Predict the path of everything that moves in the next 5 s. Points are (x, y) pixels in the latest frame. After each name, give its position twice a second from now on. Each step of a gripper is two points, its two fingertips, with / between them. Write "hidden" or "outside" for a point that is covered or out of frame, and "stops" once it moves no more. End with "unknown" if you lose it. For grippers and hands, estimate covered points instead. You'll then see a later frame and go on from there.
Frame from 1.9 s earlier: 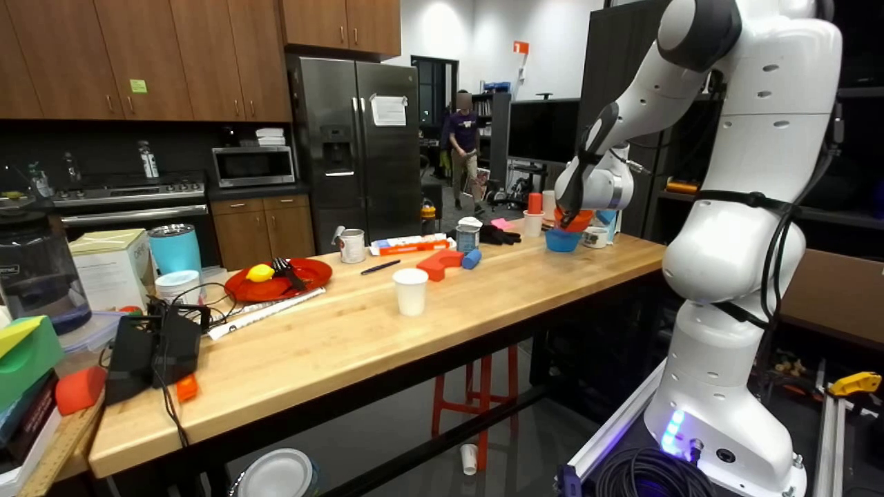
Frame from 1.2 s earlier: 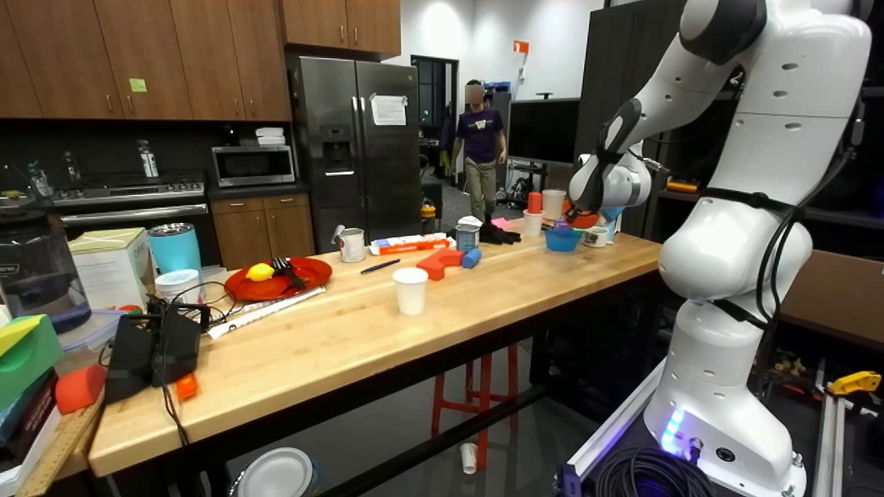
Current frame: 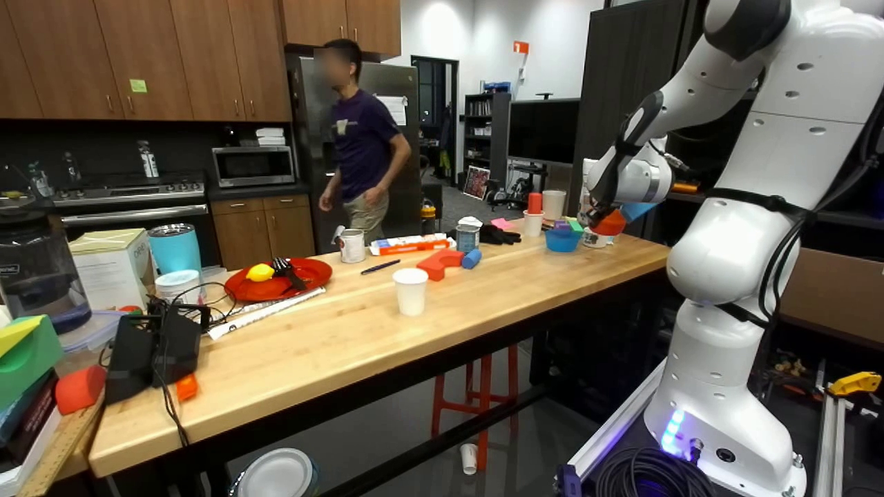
red bowl: (608, 222) (625, 226) (606, 221) (568, 211) (569, 211) (578, 214) (585, 215) (591, 214) (587, 221) (583, 224) (580, 218)
gripper: (593, 226)/(592, 226) (615, 232)/(613, 233) (595, 220)/(594, 221) (554, 214)/(553, 215) (562, 222)/(561, 223) (573, 222)/(573, 223) (577, 222)/(576, 224) (588, 218)/(587, 219) (571, 224)/(570, 225) (573, 231)/(572, 232) (569, 220)/(568, 221)

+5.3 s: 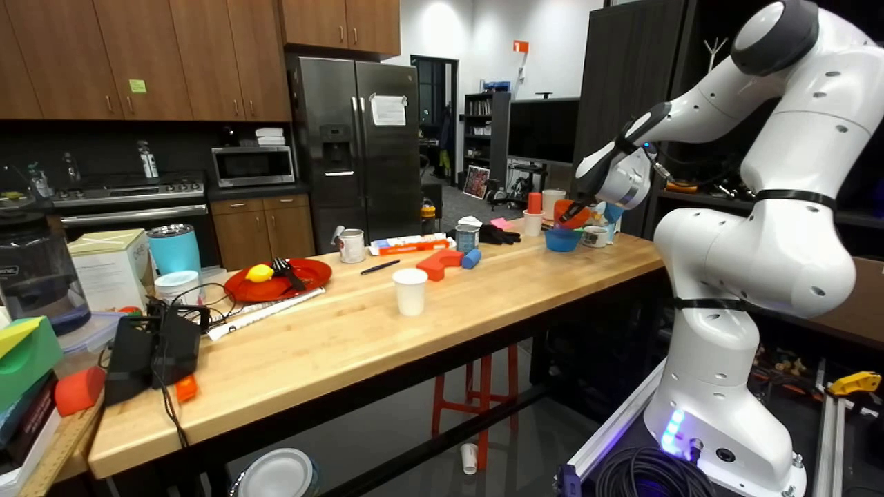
red bowl: (573, 215) (565, 226) (559, 233) (559, 233) (560, 232) (562, 231) (564, 229) (564, 235) stops
gripper: (561, 220)/(561, 221) (549, 222)/(547, 224) (552, 222)/(546, 229) (557, 218)/(547, 231) (551, 231)/(545, 238) (550, 235)/(549, 236) (554, 235)/(554, 236) (559, 237)/(555, 243) (565, 233)/(556, 245) (570, 224)/(558, 237) (573, 206)/(560, 221)

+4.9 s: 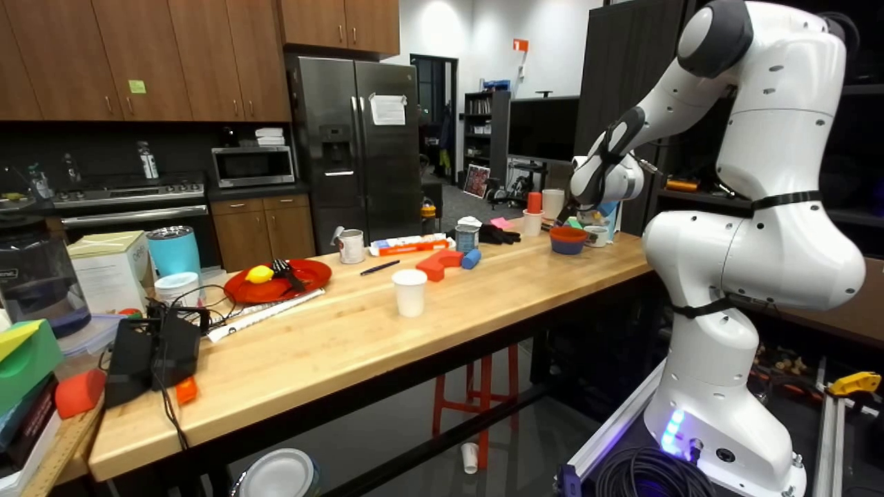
red bowl: (568, 237) (569, 237) (569, 237) (569, 237) (569, 237) (564, 234) (551, 227) (535, 213) (523, 204) (513, 204) (503, 216)
blue bowl: (568, 243) (568, 243) (568, 243) (568, 243) (568, 243) (564, 241) (551, 232) (534, 218) (522, 209) (513, 209) (501, 223)
gripper: (572, 209)/(559, 224) (576, 206)/(563, 221) (577, 223)/(565, 236) (576, 235)/(564, 247) (569, 243)/(564, 248) (557, 239)/(556, 240) (545, 231)/(544, 232) (529, 220)/(529, 221) (519, 210)/(519, 211) (513, 212)/(513, 214) (499, 227)/(498, 228)

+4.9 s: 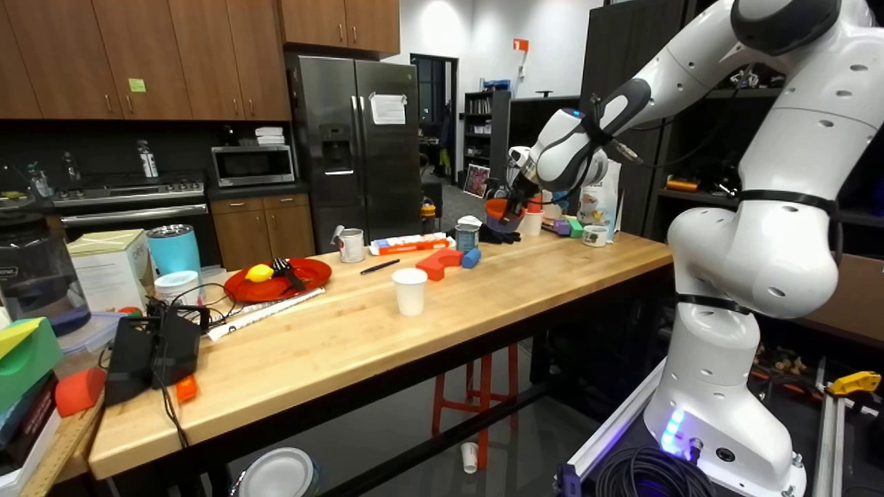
red bowl: (504, 213) (494, 239) (486, 257) (489, 262) (492, 261) stops
blue bowl: (503, 220) (491, 246) (483, 265) (489, 269) (491, 267) stops
gripper: (501, 224)/(501, 225) (488, 251)/(487, 253) (477, 264)/(476, 266) (482, 262)/(475, 269) (490, 251)/(475, 264) (516, 230)/(502, 247) (548, 184)/(534, 205) (536, 169)/(519, 194) (519, 205)/(497, 230) (520, 259)/(493, 278) (519, 258)/(492, 277)

